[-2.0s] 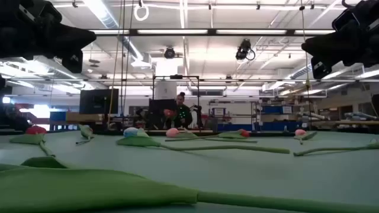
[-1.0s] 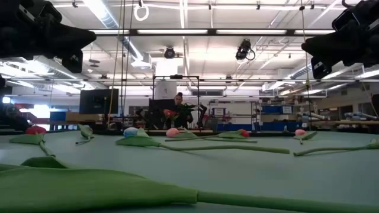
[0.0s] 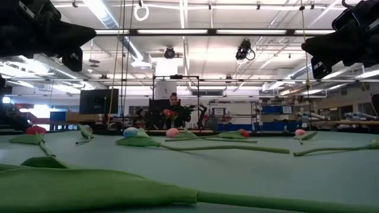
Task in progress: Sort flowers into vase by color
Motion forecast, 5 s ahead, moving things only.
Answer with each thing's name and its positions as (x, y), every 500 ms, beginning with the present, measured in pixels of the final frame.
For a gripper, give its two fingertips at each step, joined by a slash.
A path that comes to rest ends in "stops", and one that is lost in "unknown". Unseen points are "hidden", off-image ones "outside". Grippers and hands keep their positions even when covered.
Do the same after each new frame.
white tulip: (353, 149) (353, 149) (353, 149) (353, 149) (353, 149) (353, 149) (353, 149) (359, 147) (367, 145) (361, 133) (298, 82)
robot's left gripper: (94, 33)/(93, 31) (96, 34)/(94, 32) (102, 37)/(101, 35) (109, 27)/(108, 24) (114, 19)/(114, 16) (107, 42)/(111, 33) (112, 53)/(115, 45) (114, 60)/(117, 53) (114, 61)/(117, 55) (115, 60)/(119, 53) (125, 40)/(126, 29)
robot's right gripper: (305, 44)/(301, 48) (302, 43)/(299, 46) (306, 4)/(303, 9) (289, 32)/(288, 37) (252, 6)/(252, 11) (233, 59)/(236, 64) (321, 114)/(339, 117) (368, 134)/outside (371, 150)/outside (366, 147)/(368, 147) (275, 85)/(275, 85)

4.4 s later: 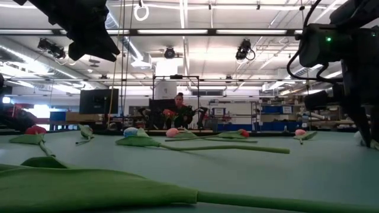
white tulip: (373, 143) (311, 92) (248, 41) (219, 9) hidden hidden hidden hidden hidden hidden hidden
robot's left gripper: (115, 60)/(119, 54) (119, 50)/(121, 42) (141, 1)/outside outside stops
robot's right gripper: (372, 150)/(376, 150) (290, 101)/(291, 102) (221, 1)/(221, 1) outside outside outside outside outside outside outside outside

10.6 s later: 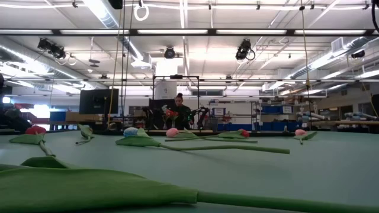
blue tulip: (179, 144) (179, 144) (179, 144) (179, 144) (179, 144) (179, 144) (179, 144) (179, 144) (179, 144) (177, 144) (165, 143)
robot's left gripper: outside outside outside outside outside outside (133, 81)/(147, 65) (140, 131)/(161, 115) (137, 143)/(155, 132) (127, 143)/(146, 136) (119, 146)/(135, 142)
robot's right gripper: outside outside outside outside outside outside/(249, 6) outside/(244, 15) (250, 11)/(254, 34) (255, 9)/(255, 34) (257, 5)/(256, 31) (258, 5)/(256, 30)

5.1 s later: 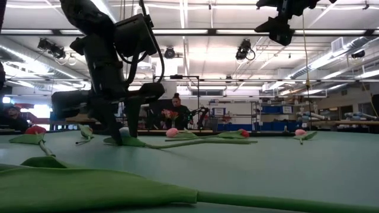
blue tulip: (163, 143) (168, 125) (198, 78) (219, 27) (224, 19) (237, 14) (286, 18) (358, 14) hidden hidden hidden
robot's left gripper: (120, 146)/(133, 143) (138, 140)/(139, 140) (198, 60)/(198, 59) outside outside outside outside outside outside outside outside
robot's right gripper: (258, 4)/(256, 29) (255, 2)/(253, 23) outside/(249, 19) outside/(235, 19) outside/(222, 9) (224, 6)/(224, 7) outside outside outside outside outside

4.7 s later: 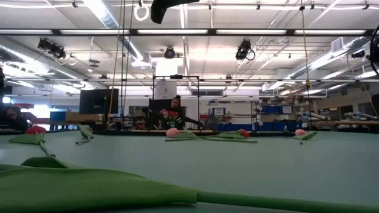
pink tulip: (86, 134) (86, 134) (86, 134) (86, 134) (86, 134) (86, 134) (86, 134) (86, 134) (87, 134) (155, 57) (203, 22)
robot's left gripper: outside outside outside (197, 7)/outside (135, 76)/(148, 70) (112, 90)/(125, 89) (100, 114)/(114, 114) (83, 134)/(98, 133) (90, 138)/(92, 138) (171, 49)/(171, 48) (208, 1)/outside
robot's right gripper: outside outside outside outside outside outside outside outside outside outside outside/(239, 11)

